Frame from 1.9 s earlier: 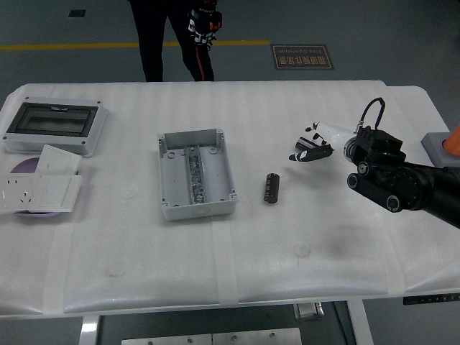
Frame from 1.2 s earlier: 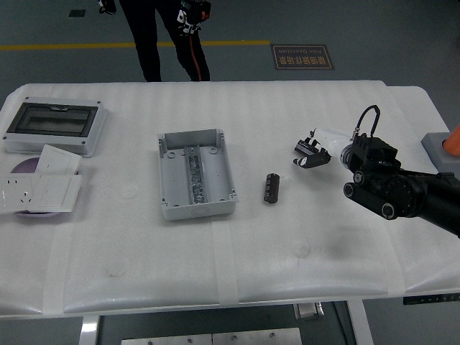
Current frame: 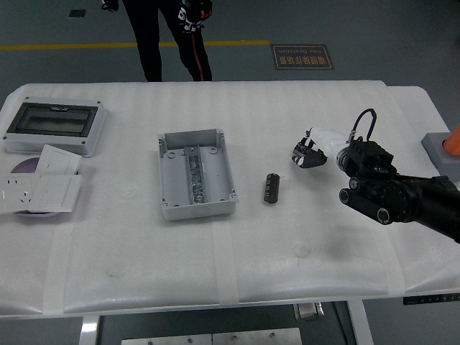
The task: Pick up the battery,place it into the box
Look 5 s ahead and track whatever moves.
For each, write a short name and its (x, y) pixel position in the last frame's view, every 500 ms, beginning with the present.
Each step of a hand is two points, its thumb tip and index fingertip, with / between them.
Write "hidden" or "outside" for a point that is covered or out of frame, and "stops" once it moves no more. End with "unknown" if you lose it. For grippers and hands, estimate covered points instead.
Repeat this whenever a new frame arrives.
black cylindrical battery: (305, 151) (305, 151) (303, 150) (292, 143) (244, 120) (188, 158) (210, 156) (216, 171) stops
white and black robot hand: (292, 158)/(303, 141) (298, 156)/(302, 142) (296, 156)/(300, 141) (286, 150)/(289, 135) (236, 129)/(240, 110) (188, 170)/(183, 149) (212, 166)/(205, 146) (213, 177)/(205, 137) (221, 174)/(224, 119) (257, 198)/(258, 146) (271, 210)/(271, 162)

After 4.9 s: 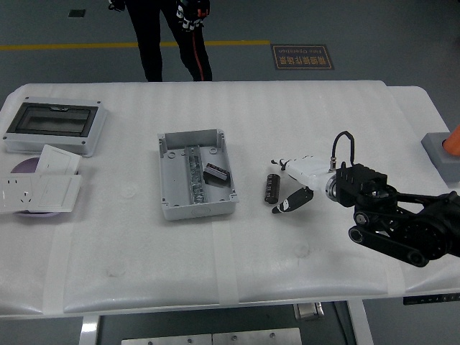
black cylindrical battery: (272, 188) (272, 188) (269, 173) (257, 146) (216, 167) (181, 183) stops
white and black robot hand: (272, 211)/(272, 162) (268, 207)/(268, 164) (265, 191)/(267, 154) (255, 164)/(257, 129) (222, 177)/(224, 132) (199, 183)/(201, 129) (264, 122)/(283, 69) (343, 73)/(379, 37) (396, 62)/(438, 37) (410, 59)/(452, 37) (415, 57)/(458, 35)
gloved human hand on the left: (109, 9)/(119, 11) (80, 7)/(94, 9) outside outside outside outside (127, 21)/(120, 26) (124, 18)/(116, 29) (163, 57)/(152, 78) (222, 152)/(218, 175) (229, 170)/(222, 188)
gloved human hand on the right: (178, 22)/(185, 31) (178, 22)/(183, 30) (181, 22)/(188, 31) (185, 22)/(193, 32) (174, 26)/(181, 37) (162, 27)/(169, 38) (201, 17)/(204, 27) (236, 27)/(236, 39) (252, 28)/(251, 41) (249, 17)/(251, 24) (276, 30)/(275, 41)

